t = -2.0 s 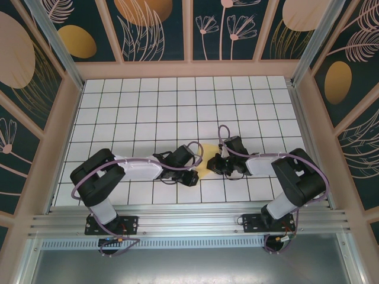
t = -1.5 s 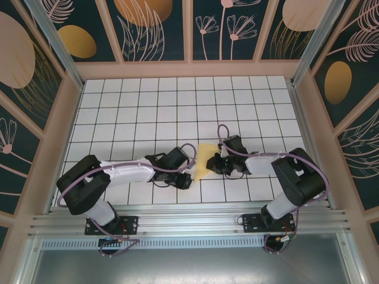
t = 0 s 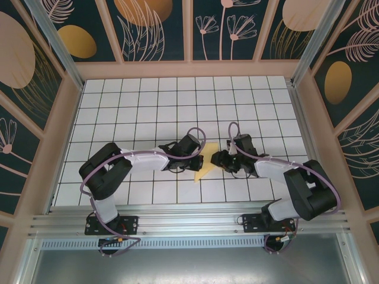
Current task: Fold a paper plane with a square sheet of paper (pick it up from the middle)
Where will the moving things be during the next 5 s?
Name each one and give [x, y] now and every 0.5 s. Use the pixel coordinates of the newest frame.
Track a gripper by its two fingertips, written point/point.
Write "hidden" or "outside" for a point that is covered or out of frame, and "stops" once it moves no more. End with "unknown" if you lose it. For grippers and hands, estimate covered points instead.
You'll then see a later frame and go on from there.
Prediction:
yellow paper sheet: [207, 158] [206, 158] [206, 158] [204, 157] [203, 157] [203, 157] [204, 157] [203, 157] [201, 157] [199, 158] [197, 160]
robot's left gripper: [200, 164]/[200, 164] [200, 164]/[200, 164] [199, 165]/[199, 165] [193, 162]/[199, 163] [193, 167]/[201, 170] [193, 164]/[203, 168] [191, 165]/[200, 169] [194, 165]/[198, 167] [195, 168]/[195, 168] [195, 168]/[195, 168] [192, 170]/[193, 170]
robot's right gripper: [211, 161]/[217, 164] [208, 160]/[212, 163] [206, 159]/[210, 161] [206, 159]/[207, 160] [205, 159]/[206, 160] [205, 158]/[206, 158] [205, 157]/[206, 157] [205, 157]/[206, 157] [205, 157]/[207, 158] [206, 151]/[212, 154] [201, 159]/[203, 160]

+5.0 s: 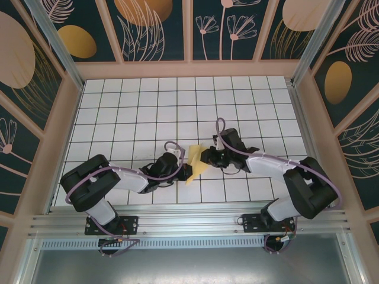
robot's left gripper: [192, 170]/[192, 170] [192, 169]/[194, 169] [190, 171]/[194, 171] [191, 171]/[191, 171] [192, 173]/[192, 173] [191, 174]/[193, 174] [188, 174]/[192, 174] [188, 175]/[190, 175] stops
robot's right gripper: [201, 159]/[203, 160] [195, 158]/[197, 159] [195, 158]/[197, 159] [196, 157]/[200, 158] [194, 158]/[199, 159] [191, 159]/[195, 160] [191, 159]/[194, 160] [191, 158]/[194, 159] [191, 158]/[194, 159] [190, 158]/[194, 159] [186, 162]/[190, 163]

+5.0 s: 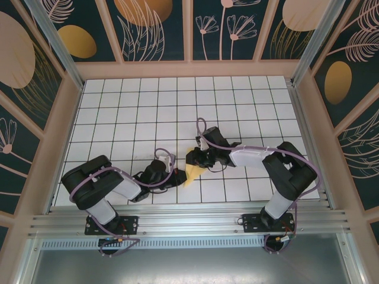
robot's left gripper: [188, 176]/[188, 176] [187, 176]/[188, 176] [186, 177]/[186, 177] [185, 178]/[185, 178] [185, 177]/[185, 177] [185, 177]/[186, 176] [185, 177]/[185, 177] [182, 176]/[185, 175] [183, 168]/[183, 168] [187, 174]/[187, 174] [186, 176]/[186, 176]

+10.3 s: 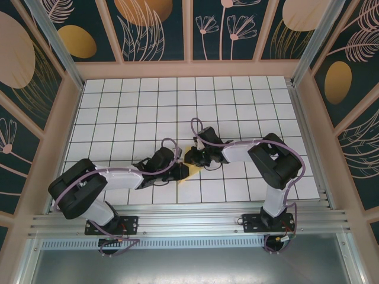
robot's left gripper: [188, 172]/[189, 172] [185, 175]/[186, 175] [186, 175]/[186, 175] [186, 175]/[186, 175] [186, 175]/[186, 175] [186, 175]/[186, 175] [185, 175]/[185, 175] [185, 176]/[185, 176] [183, 176]/[186, 176] [183, 180]/[185, 180] [178, 186]/[180, 186]
robot's right gripper: [185, 161]/[188, 162] [185, 161]/[188, 162] [187, 157]/[189, 158] [186, 162]/[189, 163] [190, 155]/[192, 156] [195, 144]/[197, 145] [199, 138]/[202, 139] [186, 154]/[189, 155] stops

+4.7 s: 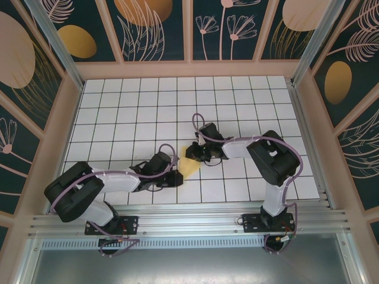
robot's left gripper: [181, 181]/[183, 181] [172, 187]/[174, 187] [165, 172]/[170, 172] [166, 171]/[171, 170] [160, 173]/[166, 172] [166, 176]/[175, 174] [190, 156]/[193, 155] [186, 163]/[187, 163] [185, 167]/[186, 167] stops
robot's right gripper: [187, 156]/[189, 157] [186, 156]/[188, 157] [191, 142]/[197, 143] [209, 158]/[216, 160] [205, 175]/[214, 177] [201, 172]/[210, 175] [203, 162]/[211, 166] [199, 160]/[207, 164] [197, 162]/[206, 166] [198, 162]/[207, 166] [194, 161]/[203, 166]

